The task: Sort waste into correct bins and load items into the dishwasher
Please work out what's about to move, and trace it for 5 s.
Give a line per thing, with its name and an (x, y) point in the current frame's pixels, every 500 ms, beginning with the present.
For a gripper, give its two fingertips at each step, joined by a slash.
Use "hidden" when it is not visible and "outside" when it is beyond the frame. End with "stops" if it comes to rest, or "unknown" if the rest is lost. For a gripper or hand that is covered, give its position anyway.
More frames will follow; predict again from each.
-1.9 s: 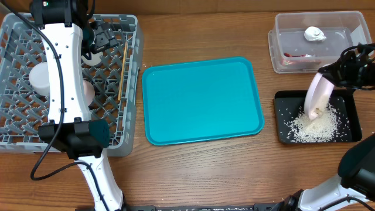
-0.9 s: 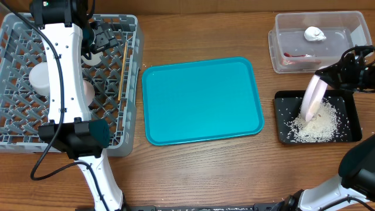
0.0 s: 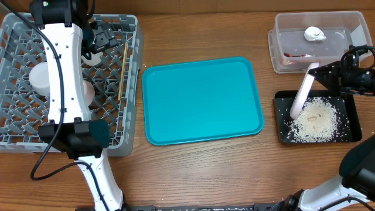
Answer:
pale pink plate: (304, 91) (300, 86) (300, 91) (301, 96) (307, 99) (261, 100) (202, 106) (186, 112) stops
robot's left gripper: (81, 61)/(111, 47) (81, 61)/(111, 47) (81, 61)/(111, 47) (81, 61)/(111, 47) (81, 61)/(111, 47) (81, 61)/(111, 47) (81, 61)/(111, 47) (81, 61)/(111, 47) (81, 61)/(111, 47) (81, 61)/(111, 47) (108, 61)/(133, 43)
robot's right gripper: (308, 73)/(308, 73) (307, 68)/(307, 68) (306, 72)/(306, 72) (306, 75)/(306, 75) (308, 78)/(308, 78) (242, 85)/(242, 85) (170, 106)/(170, 106) (155, 116)/(174, 114) (235, 40)/(272, 52) (322, 29)/(362, 43) (325, 29)/(366, 43)

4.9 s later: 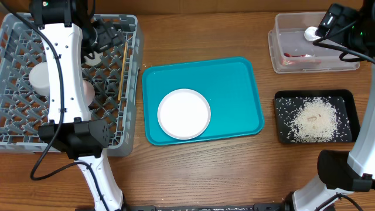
pale pink plate: (184, 114) (184, 114) (184, 114) (183, 115) (171, 105) (142, 54) (132, 33) (130, 33) (126, 46) (124, 58) (125, 67)
robot's left gripper: (90, 61)/(119, 45) (179, 92)/(208, 87) (198, 120)/(220, 121) (202, 123)/(216, 123) (196, 111)/(196, 111) (162, 42)/(162, 42) (142, 32)/(142, 32) (130, 33)/(130, 33) (129, 41)/(129, 41) (110, 50)/(124, 41) (73, 38)/(95, 20)

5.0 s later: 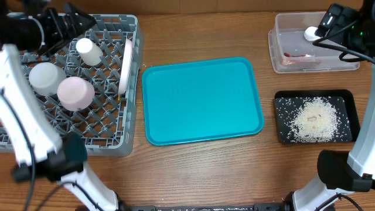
robot's left gripper: (73, 38)/(95, 20) (114, 127)/(150, 133) (116, 166)/(149, 168) (120, 147)/(154, 155) (118, 145)/(149, 150) (115, 125)/(146, 129) (104, 124)/(135, 124) stops
robot's right gripper: (325, 29)/(366, 44) (325, 29)/(366, 44) (325, 29)/(366, 44) (325, 29)/(366, 44) (325, 29)/(366, 44) (325, 29)/(365, 44) (325, 29)/(366, 44) (325, 29)/(365, 44) (325, 29)/(365, 44) (330, 30)/(373, 45) outside

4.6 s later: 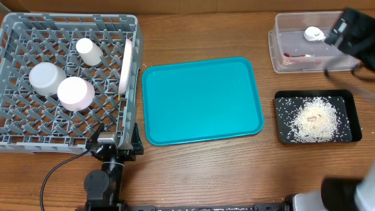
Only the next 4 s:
robot's right gripper: (339, 32)/outside outside (297, 113)/(332, 115) (270, 125)/(298, 117) (272, 117)/(300, 115) (274, 119)/(305, 118) stops

